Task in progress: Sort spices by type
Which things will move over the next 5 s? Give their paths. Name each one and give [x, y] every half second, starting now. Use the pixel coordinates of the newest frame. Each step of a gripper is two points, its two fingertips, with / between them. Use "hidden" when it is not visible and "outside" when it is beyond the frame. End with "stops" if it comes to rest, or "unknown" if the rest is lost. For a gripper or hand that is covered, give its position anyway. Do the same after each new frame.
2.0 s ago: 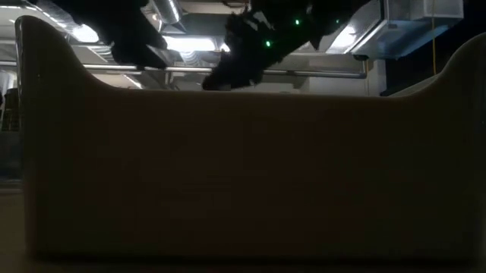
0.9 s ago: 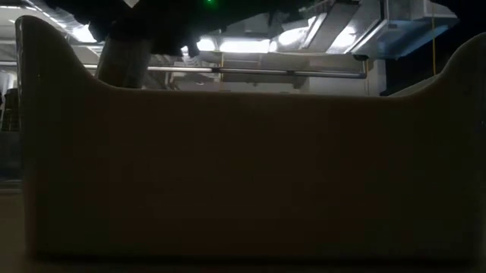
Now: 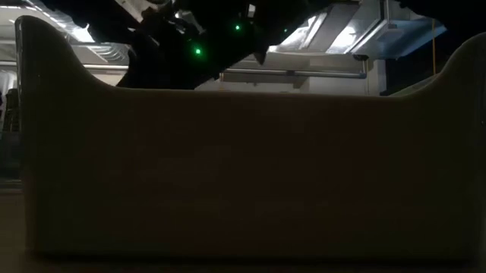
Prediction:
robot's left gripper: [143, 42]/[140, 28] [143, 45]/[141, 32] [143, 45]/[141, 31] [144, 45]/[141, 31] [142, 47]/[139, 34] [144, 50]/[142, 37] [156, 51]/[155, 41] [165, 71]/[172, 65] [165, 86]/[177, 80] [169, 82]/[181, 75] [169, 83]/[180, 76]
robot's right gripper: [105, 105]/[127, 113] [100, 105]/[124, 113] [95, 95]/[120, 105] [106, 78]/[133, 89] [125, 71]/[150, 77] [200, 86]/[216, 85] [273, 87]/[286, 88] [313, 101]/[328, 99] [331, 112]/[346, 108] [337, 125]/[353, 124] [337, 139]/[353, 138]

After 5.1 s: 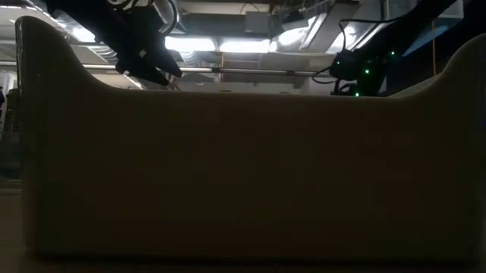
glass jar of dark spice: hidden hidden hidden hidden hidden [237, 55] [192, 58] [147, 60] [127, 76] [124, 93] [124, 93]
robot's left gripper: [169, 83]/[180, 76] [169, 83]/[181, 75] [169, 83]/[181, 75] [169, 82]/[181, 75] [169, 81]/[180, 73] [146, 75]/[156, 65] stops
robot's right gripper: [338, 142]/[354, 140] [337, 145]/[352, 143] [325, 140]/[338, 141] [290, 119]/[298, 125] [261, 84]/[265, 94] [243, 26]/[243, 46] outside/[192, 11] [120, 11]/[132, 36] [115, 62]/[127, 77] [115, 83]/[128, 94] [112, 79]/[125, 91]

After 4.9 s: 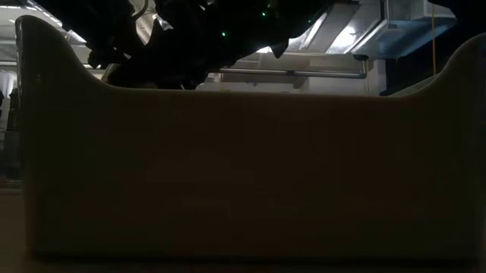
glass jar of dark spice: [124, 93] [123, 94] [118, 144] stops
robot's left gripper: [143, 76]/[154, 65] [143, 76]/[154, 65] [143, 76]/[154, 65] [144, 76]/[153, 66] [166, 74]/[176, 64] [190, 95]/[205, 89] [198, 98]/[212, 93] stops
robot's right gripper: [113, 80]/[126, 91] [113, 81]/[130, 96] [120, 56]/[137, 78] [201, 40]/[207, 55] [265, 82]/[270, 90] [287, 110]/[296, 110] [290, 113]/[303, 112] [277, 126]/[287, 127] [260, 143]/[269, 141] [257, 157]/[266, 155] [259, 156]/[263, 154]

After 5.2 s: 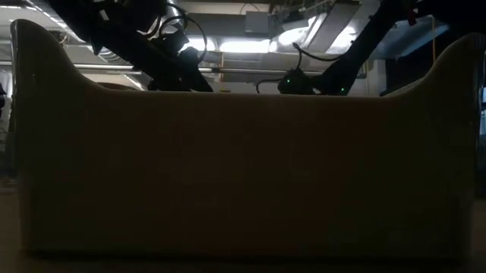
white plastic bin: [246, 163] [246, 163] [246, 163] [246, 163] [246, 163] [245, 154] [246, 123] [263, 152] [263, 158] stops
spice tin with red lid: hidden hidden [247, 103] [229, 56] [212, 19] [190, 27] hidden [219, 144] [216, 149] [214, 154] [214, 155]
robot's right gripper: [257, 153]/[261, 151] [258, 131]/[261, 130] [251, 93]/[252, 96] [234, 50]/[232, 60] outside/[226, 3] [200, 15]/[199, 42] [195, 121]/[197, 131] [197, 125]/[199, 133] [191, 118]/[194, 129] [224, 69]/[218, 92] [274, 104]/[267, 108]

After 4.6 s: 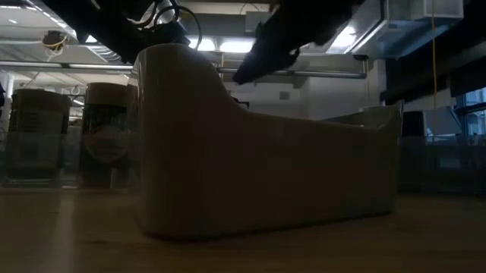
white plastic bin: [261, 158] [261, 158] [257, 158] [244, 160] [223, 162] [229, 165] stops
spice tin with red lid: [214, 155] [214, 155] [207, 155] [193, 155] [173, 158] stops
robot's left gripper: [194, 96]/[207, 91] [194, 96]/[207, 91] [193, 97]/[207, 90] [193, 97]/[207, 90] [193, 97]/[207, 90] [193, 97]/[207, 90] [193, 96]/[207, 89] [178, 83]/[191, 75] [169, 89]/[183, 82] [169, 91]/[185, 82] [182, 95]/[199, 88]
robot's right gripper: [244, 63]/[235, 83] [273, 116]/[266, 120] [263, 144]/[259, 145] [262, 144]/[262, 146] [274, 145]/[274, 146] [291, 146]/[290, 148] [302, 89]/[292, 112] [303, 68]/[297, 78] [297, 116]/[296, 118] [267, 98]/[268, 96] [261, 114]/[264, 109]

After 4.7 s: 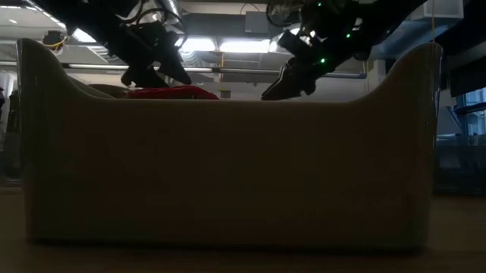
small spice jar with pale label: hidden hidden hidden hidden hidden hidden hidden hidden hidden [276, 97] [321, 61]
robot's left gripper: [174, 92]/[190, 84] [191, 93]/[207, 86] [209, 100]/[224, 96] [223, 112]/[237, 109] [229, 122]/[245, 118] [230, 135]/[246, 133] [234, 142]/[249, 142] [238, 143]/[246, 144] [250, 123]/[259, 123] [275, 85]/[283, 81] [314, 45]/[325, 36]
robot's right gripper: [261, 100]/[263, 96] [263, 121]/[265, 116] [262, 121]/[264, 118] [263, 122]/[264, 119] [263, 123]/[264, 119] [265, 124]/[265, 121] [265, 124]/[265, 121] [265, 118]/[267, 116] [300, 91]/[299, 93] [339, 62]/[335, 70] [360, 29]/[355, 44]

